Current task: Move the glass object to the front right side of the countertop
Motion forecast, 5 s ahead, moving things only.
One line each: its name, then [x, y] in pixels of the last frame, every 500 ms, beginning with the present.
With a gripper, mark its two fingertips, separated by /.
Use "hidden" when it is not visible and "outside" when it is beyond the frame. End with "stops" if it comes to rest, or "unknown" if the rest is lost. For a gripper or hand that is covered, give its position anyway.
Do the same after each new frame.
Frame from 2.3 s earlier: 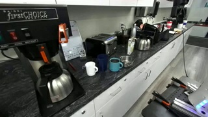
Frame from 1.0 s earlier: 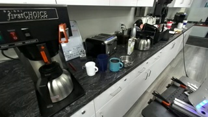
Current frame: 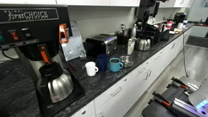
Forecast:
gripper: [143, 27]/[139, 28] [143, 27]/[140, 28] [133, 25]/[129, 27] [122, 28]/[118, 30] [122, 27]/[119, 30] [121, 30]/[117, 33] [104, 34]/[99, 37] [101, 35]/[96, 39] [102, 37]/[96, 41] [96, 44]/[90, 49] [93, 48]/[87, 53]

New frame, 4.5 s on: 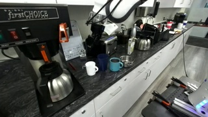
clear glass bottle: [83, 59] [83, 59] [83, 59] [83, 59] [83, 59] [83, 59] [83, 59] [84, 59] [83, 56] [83, 50] [86, 42]
gripper: [96, 44]/[90, 49] [93, 48]/[87, 52] [93, 47]/[87, 52] [92, 47]/[86, 51] [89, 48]/[83, 53] [86, 48]/[81, 52] [85, 49]/[80, 54] [84, 51]/[81, 54] [83, 50]/[81, 53] [84, 43]/[81, 46] [87, 36]/[84, 38]

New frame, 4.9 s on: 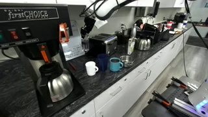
clear glass bottle: [85, 43] [90, 37] [99, 34] [110, 32] [111, 32] [116, 34] [123, 37] [127, 42] [128, 46] [129, 49] [127, 51]
gripper: [86, 36]/[83, 38] [91, 29]/[87, 30] [99, 24]/[95, 26] [113, 24]/[108, 26] [113, 24]/[108, 26] [116, 27]/[111, 29] [125, 31]/[120, 33] [130, 37]/[124, 38] [131, 40]/[126, 41] [131, 43]/[126, 44] [130, 44]/[125, 45]

